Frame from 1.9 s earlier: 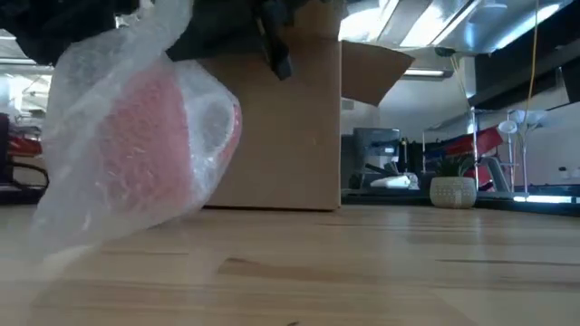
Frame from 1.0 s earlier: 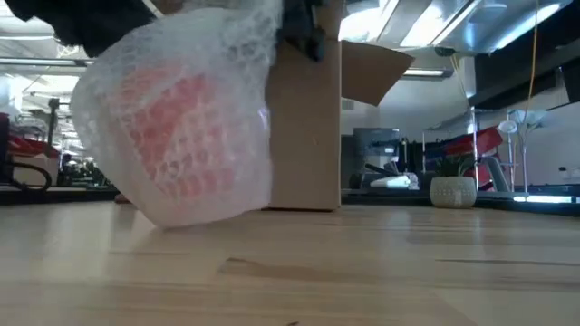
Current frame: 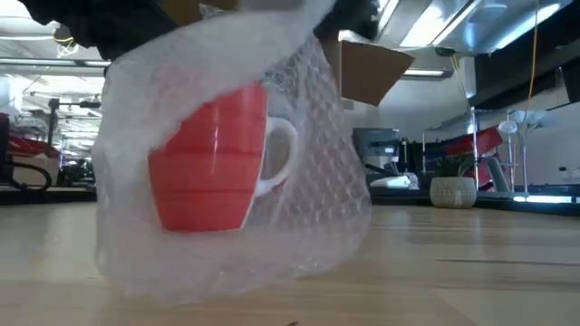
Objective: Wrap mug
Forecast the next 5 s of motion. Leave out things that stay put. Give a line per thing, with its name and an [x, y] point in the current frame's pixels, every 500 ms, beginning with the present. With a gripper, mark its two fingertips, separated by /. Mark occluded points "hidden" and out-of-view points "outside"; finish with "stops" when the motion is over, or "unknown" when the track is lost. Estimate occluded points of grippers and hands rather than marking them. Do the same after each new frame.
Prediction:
bubble wrap sheet: [227, 154] [228, 154] [228, 154] [229, 153] [235, 151] [236, 148] [236, 150] [202, 152] [185, 146] [212, 144] [210, 142]
left gripper: [163, 100]/[174, 92] [163, 100]/[174, 92] [163, 100]/[174, 92] [163, 100]/[174, 93] [162, 101]/[173, 94] [139, 91]/[156, 79] [84, 67]/[117, 42] [107, 103]/[167, 63] [139, 106]/[164, 90] [146, 90]/[161, 81] [133, 91]/[159, 74]
right gripper: [306, 20]/[319, 33] [344, 21]/[362, 39] [383, 21]/[406, 46] [394, 22]/[420, 49] [299, 26]/[318, 43] [245, 35]/[263, 45] [228, 55]/[249, 59] [210, 78]/[235, 78] [207, 22]/[233, 18] [220, 31]/[245, 32] [216, 48]/[240, 52]

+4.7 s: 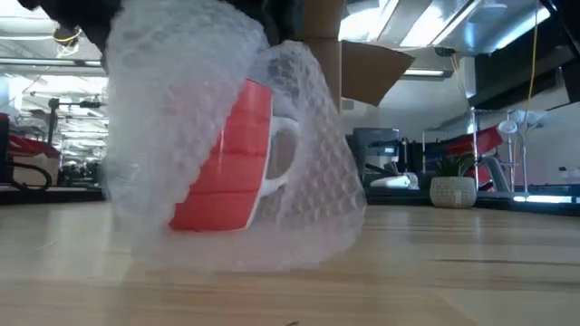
red mug with white handle: [215, 153] [201, 152] [187, 151] [194, 151] [205, 152] [209, 152] [207, 152] stops
bubble wrap sheet: [227, 143] [199, 141] [171, 140] [170, 139] [176, 138] [178, 139] [178, 141] [178, 143] [174, 143] stops
left gripper: [147, 83]/[161, 74] [123, 97]/[157, 73] [100, 110]/[153, 73] [113, 113]/[156, 82] [136, 113]/[160, 95] [125, 115]/[152, 94] [93, 119]/[136, 85] [60, 123]/[120, 75] [78, 91]/[143, 43] [70, 97]/[129, 57] [70, 128]/[125, 92]
right gripper: [227, 43]/[250, 47] [209, 52]/[234, 54] [192, 60]/[217, 62] [191, 46]/[213, 48] [194, 27]/[212, 29] [194, 36]/[211, 37] [191, 62]/[210, 63] [189, 88]/[209, 89] stops

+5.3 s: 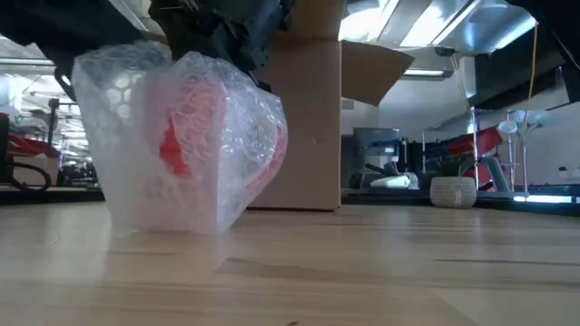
red mug with white handle: [202, 150] [208, 151] [213, 153] [219, 153] [226, 152] [214, 150] [183, 147] [188, 149] [197, 152] stops
bubble wrap sheet: [178, 139] [193, 139] [198, 141] [203, 140] [210, 138] [193, 134] [152, 138] [159, 142] [170, 148] stops
left gripper: [100, 122]/[161, 77] [120, 125]/[163, 91] [131, 112]/[157, 92] [121, 99]/[158, 81] [97, 87]/[165, 62] [54, 84]/[117, 45] [72, 98]/[144, 44] [103, 111]/[164, 74] [108, 118]/[152, 92] [113, 116]/[152, 94] [128, 111]/[158, 95]
right gripper: [188, 89]/[208, 91] [196, 91]/[216, 92] [207, 71]/[223, 70] [213, 71]/[231, 71] [215, 84]/[238, 86] [205, 85]/[231, 89] [185, 80]/[211, 85] [190, 81]/[214, 86] [234, 75]/[252, 73] [287, 78]/[306, 76] [287, 100]/[323, 116]

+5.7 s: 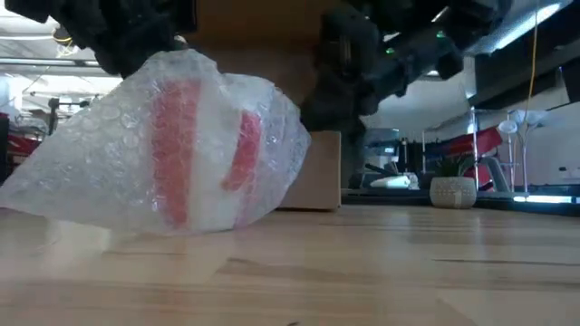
red mug with white handle: [199, 152] [199, 153] [198, 155] [187, 154] [174, 153] [168, 152] [168, 152] [187, 151] [197, 152] [202, 152] [207, 152]
bubble wrap sheet: [169, 149] [162, 148] [155, 148] [151, 147] [147, 145] [147, 145] [150, 146] [181, 144] [193, 146] [197, 147] [201, 147]
left gripper: [150, 104]/[167, 95] [149, 100]/[167, 91] [149, 95]/[167, 88] [113, 91]/[144, 74] [69, 88]/[116, 59] [55, 104]/[101, 76] [62, 134]/[95, 116] [86, 125]/[123, 100] [96, 130]/[139, 103] [102, 132]/[149, 107] [107, 132]/[159, 110]
right gripper: [288, 130]/[346, 172] [251, 116]/[308, 145] [214, 101]/[270, 119] [194, 93]/[245, 108] [178, 87]/[223, 101] [175, 79]/[210, 88] [179, 69]/[205, 72] [203, 60]/[223, 60] [198, 79]/[233, 87] [197, 84]/[233, 93] [198, 85]/[230, 91]

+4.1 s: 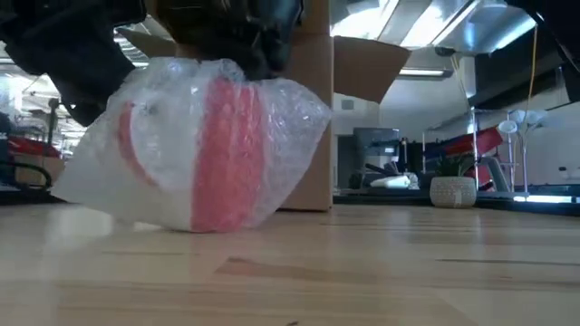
red mug with white handle: [198, 152] [203, 152] [211, 152] [232, 152] [245, 153] [250, 154] [250, 154] [244, 156] [249, 149] [266, 136] hidden
bubble wrap sheet: [194, 147] [198, 147] [203, 147] [213, 149] [208, 154] [207, 156] [207, 156] [208, 157] [221, 147] [239, 129] hidden
left gripper: [98, 131]/[141, 105] [103, 132]/[151, 108] [110, 131]/[161, 109] [122, 125]/[174, 101] [127, 125]/[187, 86] [99, 102]/[146, 64] [66, 89]/[105, 57] [40, 86]/[83, 53] [24, 79]/[66, 46] [37, 79]/[70, 43] [65, 88]/[92, 45]
right gripper: [196, 83]/[236, 94] [197, 84]/[233, 92] [203, 83]/[232, 86] [228, 71]/[243, 65] [230, 75]/[243, 68] [215, 62]/[231, 57] [199, 55]/[225, 64] [197, 92]/[236, 94] [213, 110]/[256, 98] [236, 83]/[272, 74] outside

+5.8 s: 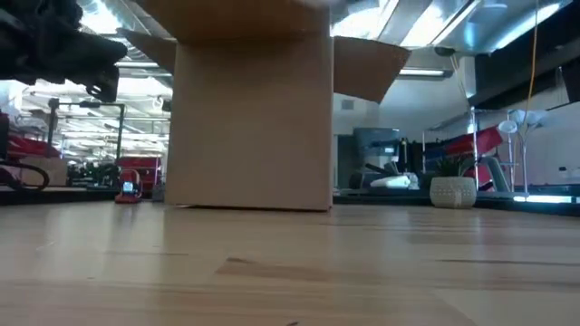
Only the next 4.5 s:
open cardboard box: [251, 111] [251, 111] [251, 111] [251, 111] [243, 113] [217, 110] stops
left gripper: [111, 101]/[126, 50] [113, 106]/[134, 56] [114, 110]/[139, 61] stops
right gripper: outside outside outside [237, 16]/[272, 13] [229, 64]/[263, 60] [207, 74]/[241, 71] [207, 43]/[248, 40] [207, 13]/[256, 9] outside [424, 11]/[437, 25]

